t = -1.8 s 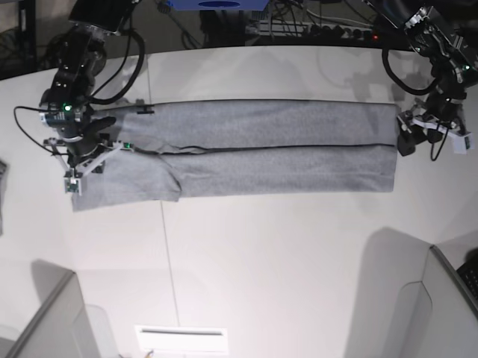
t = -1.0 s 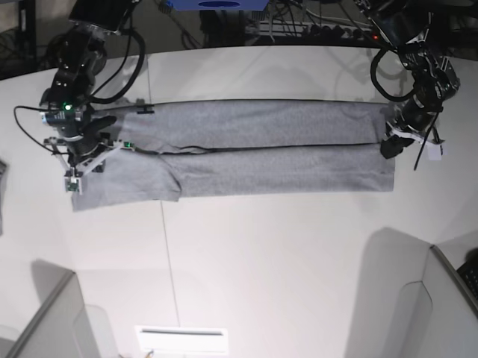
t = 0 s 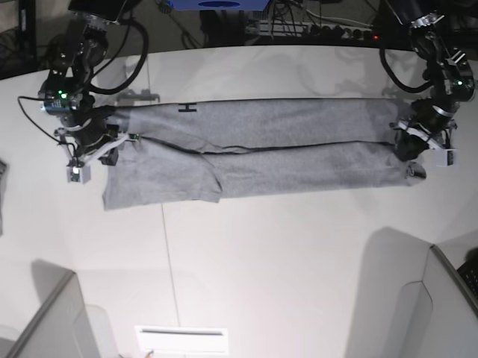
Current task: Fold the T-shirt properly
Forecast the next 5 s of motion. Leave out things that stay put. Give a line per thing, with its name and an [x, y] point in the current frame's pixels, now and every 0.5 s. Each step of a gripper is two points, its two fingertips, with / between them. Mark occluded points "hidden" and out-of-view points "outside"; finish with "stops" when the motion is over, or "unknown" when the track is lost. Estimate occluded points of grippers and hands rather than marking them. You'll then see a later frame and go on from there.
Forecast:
grey printed T-shirt: [258, 150] [235, 151] [227, 151] [223, 151] stops
robot's left gripper: [405, 158]/[402, 158] [327, 162]/[324, 161] [279, 168]/[275, 167] [261, 165]/[257, 163] [261, 164]/[257, 163] [261, 164]/[258, 163] [267, 164]/[250, 156] [227, 158]/[205, 143] [286, 172]/[286, 172] [391, 141]/[391, 141] [423, 102]/[423, 102]
robot's right gripper: [111, 168]/[111, 168] [111, 168]/[111, 168] [111, 171]/[111, 171] [110, 172]/[110, 172] [111, 172]/[111, 172] [111, 172]/[111, 172] [111, 172]/[111, 172] [112, 172]/[111, 172] [112, 176]/[112, 176] [134, 183]/[115, 182] [108, 168]/[93, 164]

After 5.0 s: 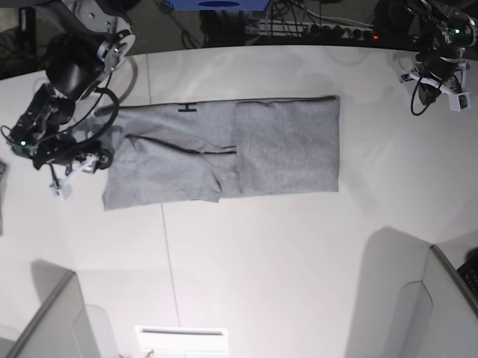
grey printed T-shirt: [222, 151] [222, 151] [222, 151] [222, 151] [223, 150] [220, 149] [237, 150] [252, 151] [262, 149] [264, 147] [264, 145]
robot's left gripper: [423, 102]/[423, 102] [422, 104]/[422, 104] [420, 103]/[420, 103] [367, 125]/[367, 125] [349, 149]/[349, 149] [311, 155]/[311, 155] [321, 150]/[321, 150] [324, 143]/[324, 143] [332, 141]/[331, 141] [383, 125]/[383, 125] [404, 115]/[403, 115]
robot's right gripper: [108, 168]/[93, 164] [113, 174]/[100, 168] [139, 170]/[128, 164] [142, 169]/[129, 166] [134, 164]/[133, 164] [148, 170]/[147, 170] [190, 186]/[188, 187] [249, 185]/[247, 185] [280, 170]/[278, 170] [287, 166]/[285, 167] [290, 160]/[279, 161]

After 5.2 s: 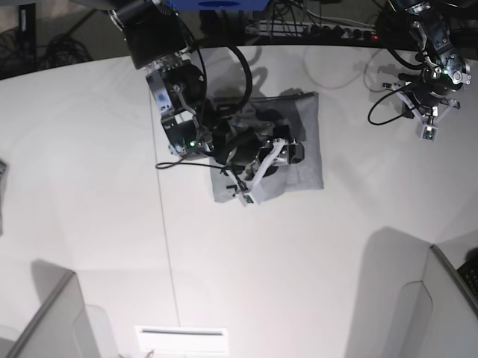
robot's left gripper: [403, 115]/[403, 115] [403, 115]/[403, 115] [403, 116]/[403, 116] [404, 119]/[404, 119] [438, 119]/[438, 119] [437, 119]/[437, 119] [460, 109]/[460, 109] [459, 110]/[459, 110] [439, 116]/[439, 116] [387, 142]/[373, 140] [348, 148]/[316, 145]
robot's right gripper: [298, 161]/[273, 163] [335, 137]/[312, 146] [283, 185]/[283, 185] [232, 168]/[232, 168] [279, 134]/[279, 134] [323, 111]/[323, 112] [270, 165]/[270, 165] [322, 168]/[322, 168] [332, 206]/[331, 206] [216, 202]/[216, 202] [206, 185]/[205, 185]

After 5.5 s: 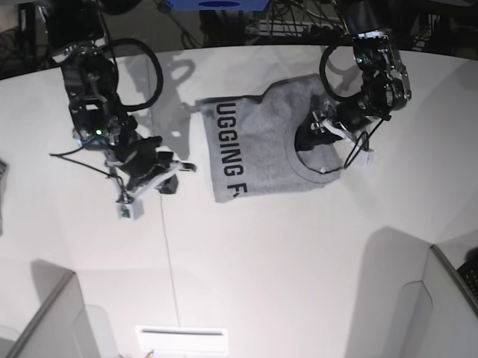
grey printed T-shirt: [270, 141] [260, 141] [245, 131] [240, 128] [238, 128] [236, 129] [240, 138] stops
robot's left gripper: [311, 145]/[298, 148] [295, 157]/[292, 157] [266, 160]/[264, 156] [251, 164]/[251, 160] [238, 162]/[239, 158] [233, 162]/[234, 158] [242, 173]/[243, 169] [238, 174]/[239, 170] [228, 226]/[229, 190] [266, 244]/[266, 244] [308, 116]/[308, 116]
robot's right gripper: [173, 196]/[173, 196] [123, 182]/[123, 182] [82, 146]/[82, 146] [78, 105]/[78, 105] [83, 100]/[83, 100] [82, 105]/[82, 105] [84, 108]/[83, 107] [84, 107]/[84, 107] [101, 108]/[101, 107] [90, 128]/[90, 128] [91, 134]/[91, 134]

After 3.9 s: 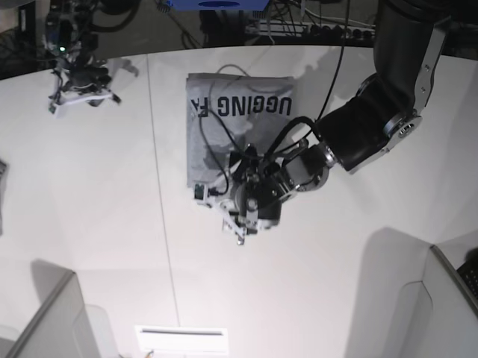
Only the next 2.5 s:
robot's left gripper: [235, 206]/[239, 173] [257, 261]/[250, 245] [302, 139]/[301, 139] [326, 50]/[326, 50] outside outside
robot's right gripper: [91, 107]/[91, 107] [93, 117]/[93, 117] [92, 138]/[92, 138] [72, 81]/[72, 81] outside outside

